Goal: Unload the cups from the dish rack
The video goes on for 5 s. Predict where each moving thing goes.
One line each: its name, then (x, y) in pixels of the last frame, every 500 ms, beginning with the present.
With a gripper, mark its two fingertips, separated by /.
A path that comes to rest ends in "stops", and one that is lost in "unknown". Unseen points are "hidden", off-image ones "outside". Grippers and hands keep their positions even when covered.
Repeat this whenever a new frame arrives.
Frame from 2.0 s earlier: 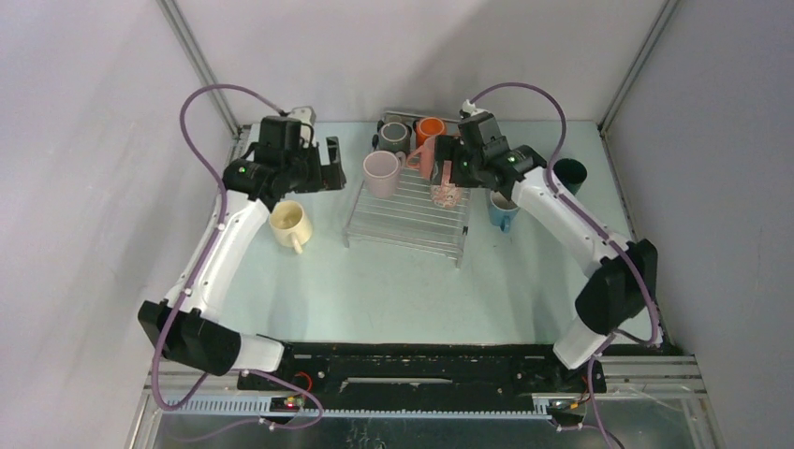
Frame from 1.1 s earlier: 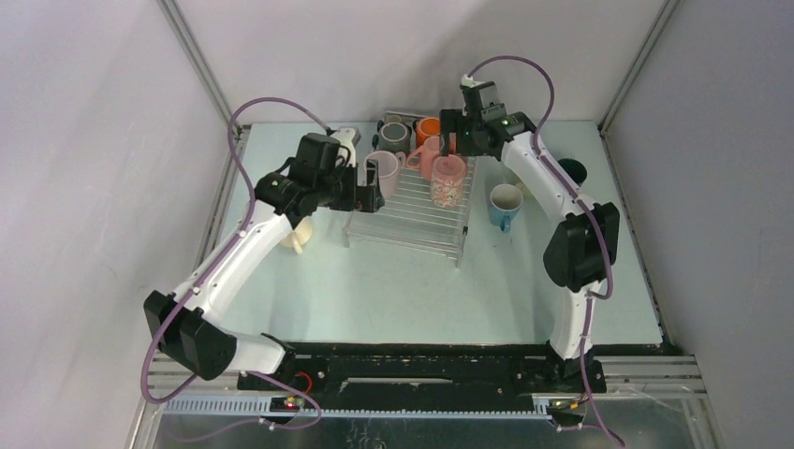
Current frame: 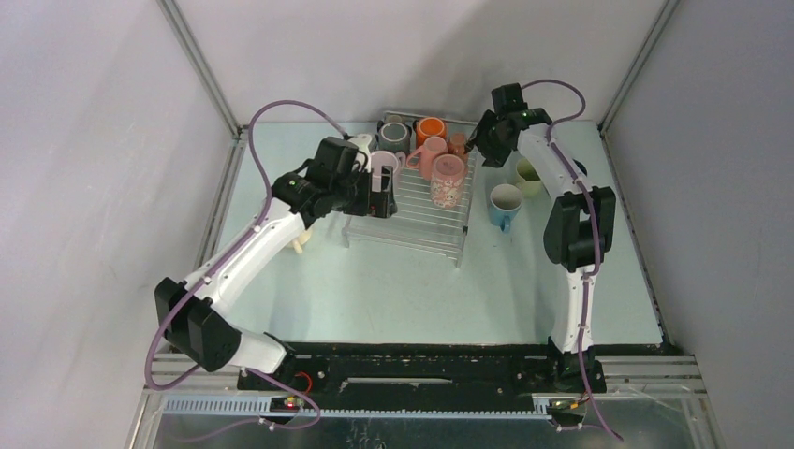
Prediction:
pink patterned mug: (448, 181) (447, 181) (442, 182) (438, 186) (433, 191) (427, 196) (421, 200) (415, 204) stops
robot's left gripper: (362, 205)/(395, 209) (371, 211)/(405, 216) (393, 199)/(425, 204) (407, 190)/(439, 196) (412, 191)/(443, 197) (408, 193)/(440, 200) (401, 197)/(433, 205) (396, 194)/(427, 204) stops
robot's right gripper: (468, 151)/(485, 163) (463, 161)/(477, 170) (458, 162)/(470, 170) (453, 165)/(464, 172) (451, 169)/(462, 176) (443, 175)/(454, 181) (436, 180)/(447, 186) (429, 182)/(447, 189) (422, 182)/(445, 189) stops

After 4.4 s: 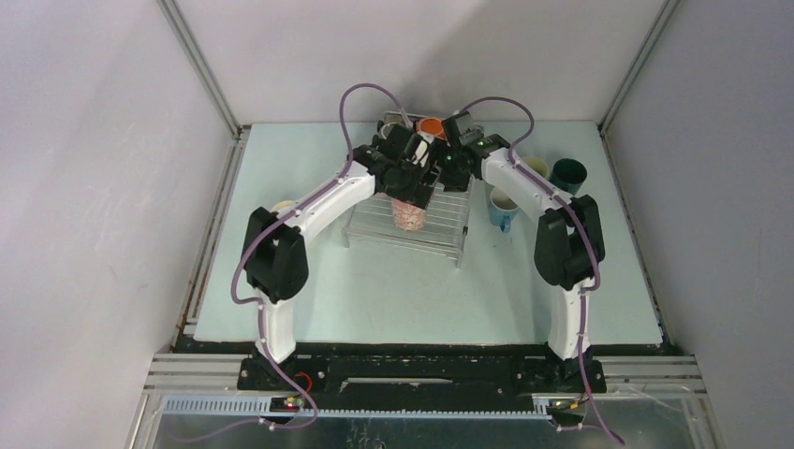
pink patterned mug: (409, 205) (409, 205) (408, 206) (406, 205) (404, 200) (409, 188) (416, 178) (424, 169) (428, 163) (431, 160) (440, 158)
robot's left gripper: (394, 192)/(425, 204) (395, 196)/(425, 207) (395, 196)/(425, 207) (392, 194)/(422, 204) (389, 187)/(420, 195) (391, 174)/(423, 176) (399, 163)/(430, 159) (407, 151)/(436, 144) (415, 155)/(439, 141) (422, 156)/(438, 136) (420, 154)/(427, 132)
robot's right gripper: (421, 182)/(444, 189) (421, 183)/(444, 189) (428, 177)/(456, 186) (445, 151)/(474, 163) (459, 170)/(486, 182) (446, 184)/(466, 192) (434, 175)/(445, 181) (432, 167)/(433, 175) (436, 157)/(431, 164) (436, 153)/(434, 154) (440, 150)/(439, 151)

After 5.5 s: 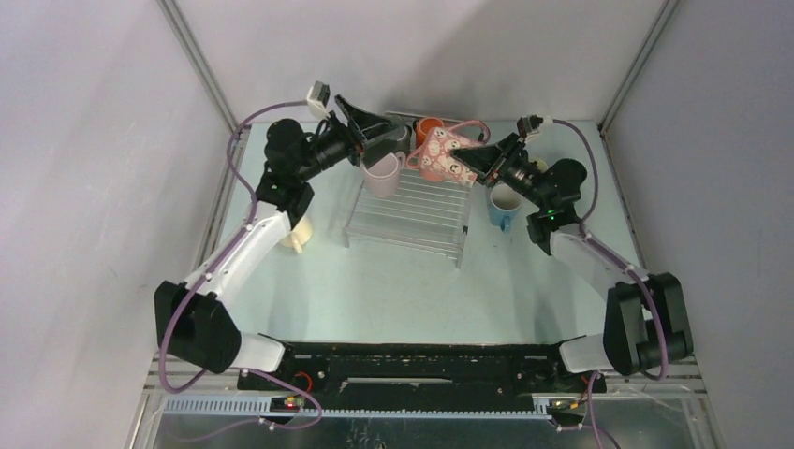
pink patterned mug: (450, 156) (504, 185) (546, 229) (555, 238) (556, 242) (554, 234) stops
robot's left gripper: (399, 143)/(403, 124) (393, 175)/(409, 165) (398, 202)/(422, 204) (400, 208)/(425, 213) (399, 209)/(424, 214) (399, 211)/(424, 216) (399, 210)/(424, 215) (399, 210)/(424, 215) (399, 210)/(424, 215) (389, 196)/(419, 200) (369, 166)/(404, 168)
robot's right gripper: (453, 150)/(453, 152) (496, 179)/(499, 181) (534, 225)/(538, 228) (541, 231)/(545, 233) (542, 234)/(545, 237) (541, 228)/(544, 230) (538, 225)/(542, 228) (536, 225)/(540, 227) (531, 211)/(548, 222) (534, 201)/(560, 218) (507, 185)/(541, 200)

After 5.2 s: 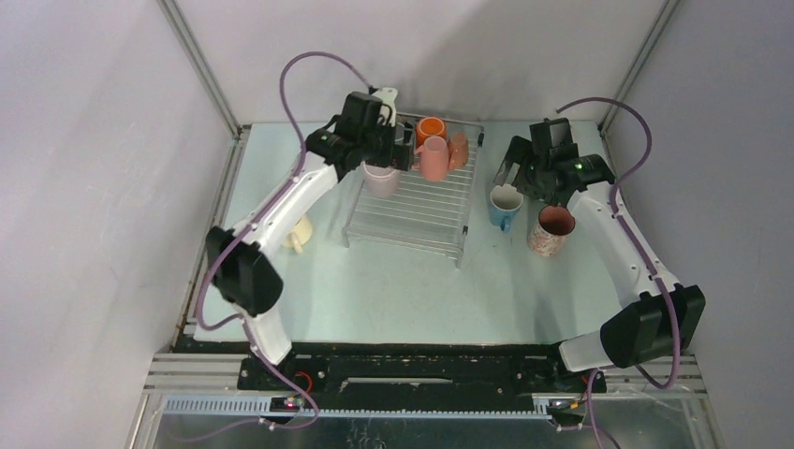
robot's left gripper: (379, 154)/(413, 160) (408, 131)/(437, 144) (421, 138)/(447, 151) (425, 140)/(448, 150) (424, 142)/(447, 150) (424, 148)/(447, 155) (423, 153)/(448, 159) (421, 162)/(447, 169) (422, 166)/(447, 172) (421, 172)/(450, 179) (419, 177)/(445, 184)
robot's right gripper: (499, 181)/(534, 195) (489, 182)/(524, 194) (482, 187)/(517, 197) (480, 190)/(516, 199) (479, 194)/(515, 203) (478, 197)/(513, 206) (476, 197)/(511, 206) (474, 197)/(509, 206) (471, 199)/(506, 208) stops

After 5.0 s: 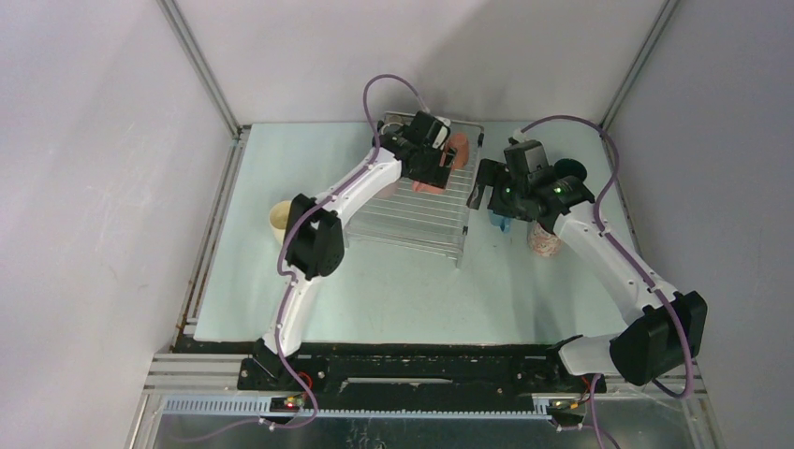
plain salmon-pink mug: (433, 172) (433, 172) (433, 172) (433, 172) (433, 172) (436, 170) (444, 165) (452, 159) (460, 154) (468, 150) (467, 152)
robot's left gripper: (419, 178)/(444, 185) (420, 185)/(438, 191) (422, 189)/(435, 194) (421, 197)/(429, 199) (423, 195)/(427, 196) (422, 195)/(425, 196) (425, 182)/(428, 184) (438, 179)/(441, 179) (458, 180)/(460, 180) (471, 180)/(473, 179) (474, 177)/(475, 176)
robot's right gripper: (469, 203)/(504, 211) (468, 204)/(503, 212) (468, 205)/(502, 212) (468, 206)/(502, 213) (468, 207)/(502, 215) (466, 208)/(500, 215) (472, 199)/(504, 208) (470, 178)/(494, 192) (472, 156)/(483, 173) (476, 143)/(476, 157) (471, 143)/(471, 144)

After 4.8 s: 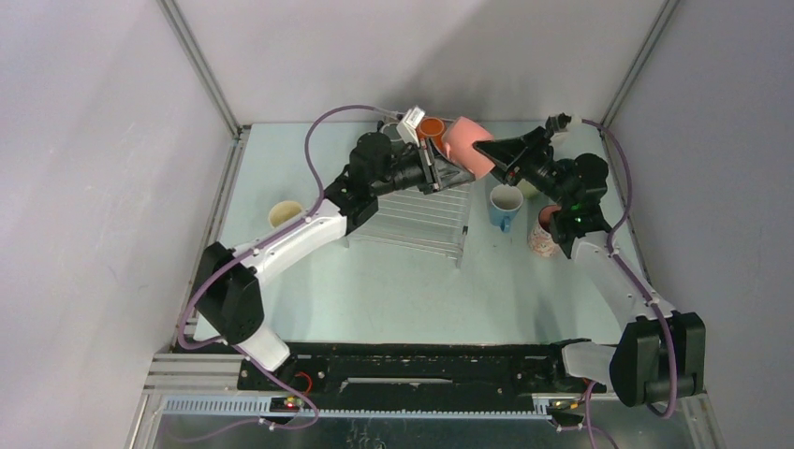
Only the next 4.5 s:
plain salmon-pink mug: (469, 148) (465, 158) (474, 172) (518, 216) (573, 232) (610, 233) (602, 218) (594, 215) stops
robot's left gripper: (473, 177)/(475, 177) (469, 182)/(472, 179) (444, 199)/(458, 198) (411, 218)/(434, 225) (404, 230)/(427, 240) stops
robot's right gripper: (475, 143)/(473, 150) (467, 144)/(467, 145) (473, 157)/(473, 159) (514, 213)/(516, 214) (593, 229)/(595, 230) (595, 225)/(597, 226) (594, 204)/(596, 205) (578, 207)/(579, 208) (577, 201)/(588, 207) (584, 179)/(610, 193)

